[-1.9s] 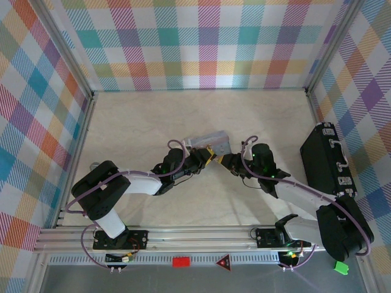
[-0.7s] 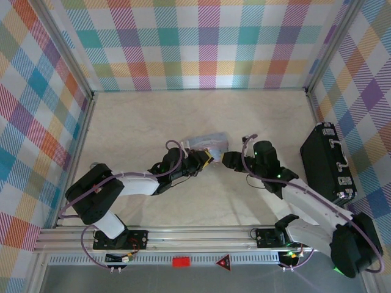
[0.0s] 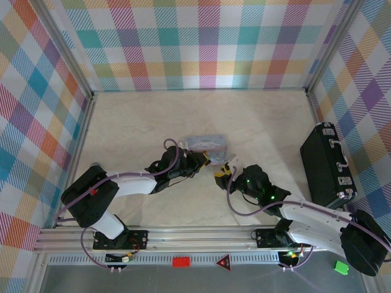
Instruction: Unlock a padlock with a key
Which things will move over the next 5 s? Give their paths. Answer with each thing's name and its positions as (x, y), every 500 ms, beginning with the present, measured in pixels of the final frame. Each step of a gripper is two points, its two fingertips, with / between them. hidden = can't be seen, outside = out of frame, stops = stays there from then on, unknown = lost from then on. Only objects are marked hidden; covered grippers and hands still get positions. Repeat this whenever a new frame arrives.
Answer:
light blue tin box: (206, 148) (206, 148) (206, 148) (207, 148) (207, 148) (208, 149) (209, 150) (210, 151) (211, 151) (219, 145) (227, 138)
small black padlock: hidden hidden hidden hidden hidden hidden hidden hidden (205, 166) (215, 161) (227, 155)
robot's left gripper: (207, 158)/(208, 156) (207, 158)/(208, 157) (208, 159)/(209, 157) (209, 159)/(210, 158) (209, 159)/(209, 157) (206, 162)/(208, 160) (202, 166)/(204, 165) (199, 165)/(204, 161) (189, 162)/(197, 156) (180, 148)/(193, 144) (193, 138)/(206, 135)
robot's right gripper: (217, 171)/(223, 166) (213, 171)/(219, 166) (211, 166)/(216, 161) (213, 164)/(215, 162) (212, 164)/(213, 163) (209, 168)/(209, 168) (204, 173)/(204, 173) (205, 176)/(206, 176) (208, 177)/(209, 177) (218, 171)/(218, 171) (226, 165)/(226, 165)

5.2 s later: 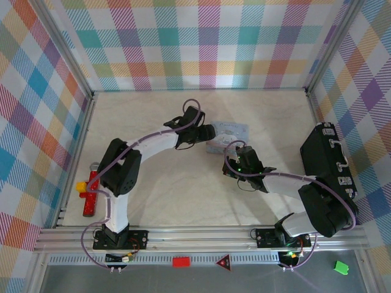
light blue tin box: (227, 138) (227, 139) (220, 141) (215, 142) (214, 143) (213, 143) stops
small black padlock: (227, 155) (227, 156) (225, 156) (223, 156) (222, 157) (222, 157) (222, 157) (221, 157) stops
robot's left gripper: (200, 135)/(213, 133) (203, 138)/(214, 136) (195, 149)/(205, 147) (197, 150)/(207, 148) (197, 153)/(207, 150) stops
robot's right gripper: (226, 165)/(226, 165) (226, 165)/(226, 165) (224, 165)/(224, 165) (225, 164)/(225, 164) (225, 163)/(230, 166) (228, 157)/(235, 160) (222, 158)/(229, 161) (221, 158)/(227, 161) (217, 156)/(223, 158) stops

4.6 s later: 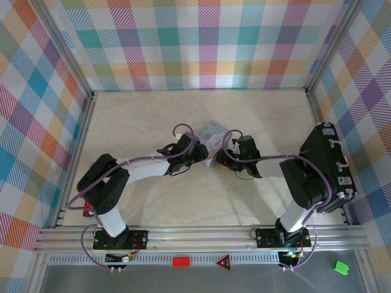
light blue tin box: (211, 143) (211, 144) (210, 144) (210, 144) (210, 144) (209, 144) (208, 144) (207, 144) (206, 143) (204, 137) (201, 121)
small black padlock: (219, 157) (219, 157) (219, 157) (219, 157) (219, 157) (219, 157) (219, 156) (220, 156) (226, 151) (232, 149) (235, 167)
small silver key: (216, 165) hidden (219, 165) (218, 165) (218, 164) (218, 164) (219, 162) (220, 161) (225, 157) (230, 157) (234, 175)
robot's left gripper: (196, 153)/(206, 151) (195, 154)/(205, 152) (195, 155)/(205, 152) (195, 155)/(204, 152) (195, 155)/(205, 152) (194, 155)/(204, 152) (194, 156)/(203, 153) (194, 156)/(203, 153) (193, 156)/(203, 153) (187, 145)/(197, 142) (181, 125)/(192, 123)
robot's right gripper: (217, 157)/(223, 159) (219, 156)/(223, 158) (222, 156)/(226, 158) (221, 155)/(227, 158) (222, 157)/(227, 159) (221, 156)/(225, 158) (221, 156)/(222, 157) (223, 153)/(224, 154) (227, 151)/(228, 152) (236, 149)/(237, 150) (237, 167)/(238, 167)

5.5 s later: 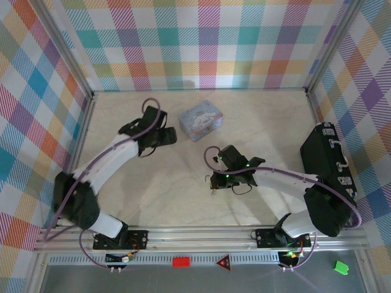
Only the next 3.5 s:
robot's left gripper: (154, 137)/(171, 135) (130, 153)/(150, 150) (127, 154)/(148, 150) (111, 154)/(135, 147) (115, 151)/(138, 146) (121, 149)/(142, 148) (120, 142)/(142, 140) (121, 142)/(142, 140)
robot's right gripper: (215, 181)/(216, 181) (212, 187)/(213, 186) (216, 185)/(225, 183) (229, 154)/(252, 149) (263, 141)/(286, 143) (269, 145)/(291, 147) (266, 139)/(287, 141) (265, 139)/(286, 140)

